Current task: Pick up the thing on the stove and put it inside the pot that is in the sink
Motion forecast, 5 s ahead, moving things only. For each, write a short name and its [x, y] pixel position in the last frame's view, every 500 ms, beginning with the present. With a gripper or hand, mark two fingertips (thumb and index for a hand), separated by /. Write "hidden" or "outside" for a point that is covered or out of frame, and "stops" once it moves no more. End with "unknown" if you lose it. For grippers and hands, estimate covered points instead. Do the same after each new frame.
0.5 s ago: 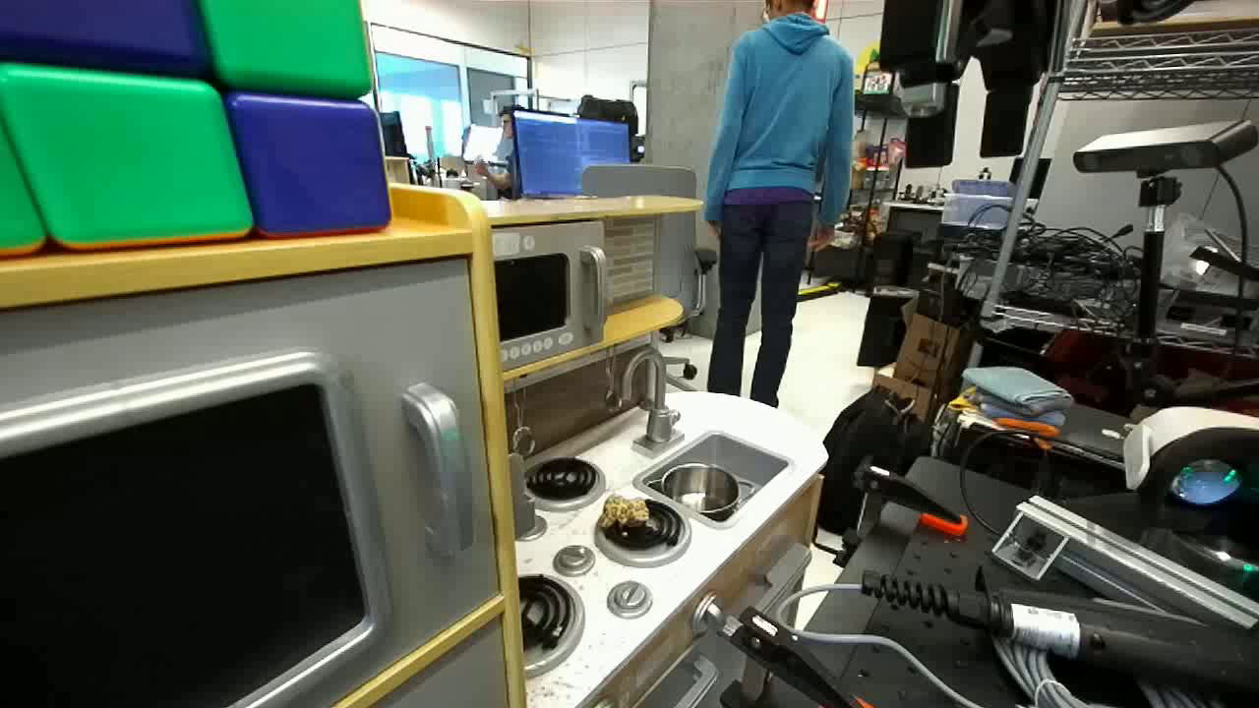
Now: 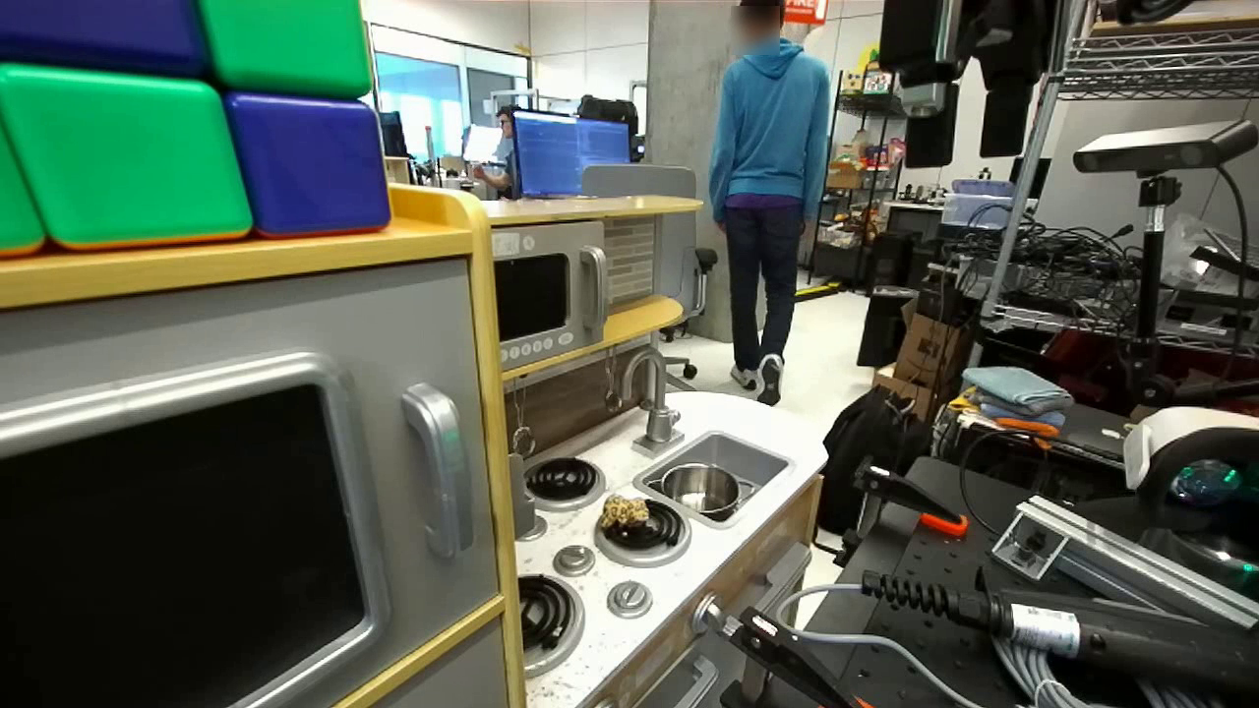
human hand: outside outside [1129, 281]/[1102, 275] [1039, 432]/[1014, 441] [1109, 330]/[1080, 328] [1111, 347]/[1085, 343] [1090, 364]/[1064, 367] [1065, 390]/[1038, 397] [1041, 420]/[1015, 428] [1016, 450]/[992, 460] [1003, 454]/[981, 466]
gripper: [998, 154]/[930, 165] [998, 154]/[930, 165] [995, 154]/[926, 165] [837, 252]/[742, 259] [779, 352]/[695, 363] [766, 346]/[699, 366] [754, 386]/[701, 412] [750, 392]/[697, 419] [726, 431]/[669, 458] [690, 468]/[630, 489] [674, 493]/[612, 506]

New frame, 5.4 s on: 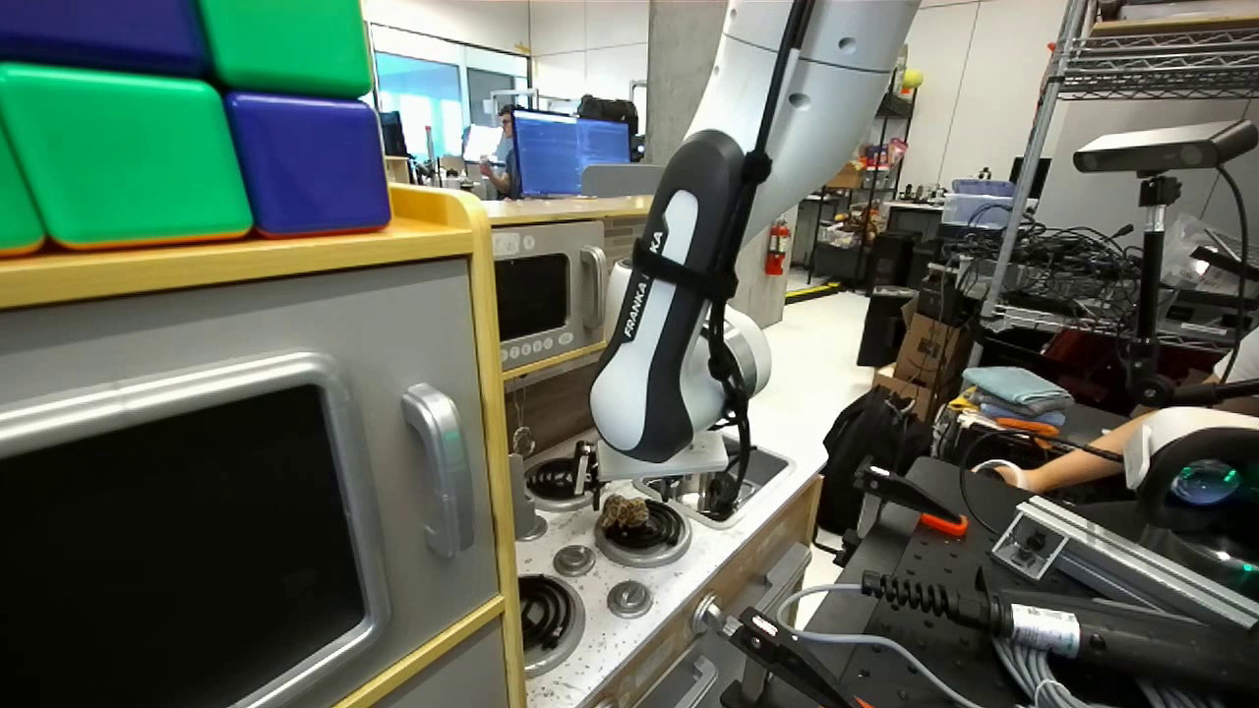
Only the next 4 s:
small spotted plush toy: [626, 513] [629, 513] [625, 502] [662, 457] [733, 443] [740, 434] [702, 423] [681, 450] [675, 484]
human hand: [999, 466]/[980, 476] [1003, 464]/[982, 474] [1056, 412]/[1031, 420] [1099, 411]/[1075, 422] [1089, 421]/[1067, 433] [1072, 429]/[1051, 441] [1067, 420]/[1045, 431] [1101, 384]/[1077, 395] [1127, 362]/[1104, 374]
gripper: [662, 496]/[599, 504] [655, 504]/[605, 509] [632, 501]/[614, 501] [660, 454]/[652, 453] [762, 432]/[754, 431] [744, 424]/[736, 423] [707, 423]/[698, 420] [680, 394]/[647, 381] [683, 371]/[631, 344]

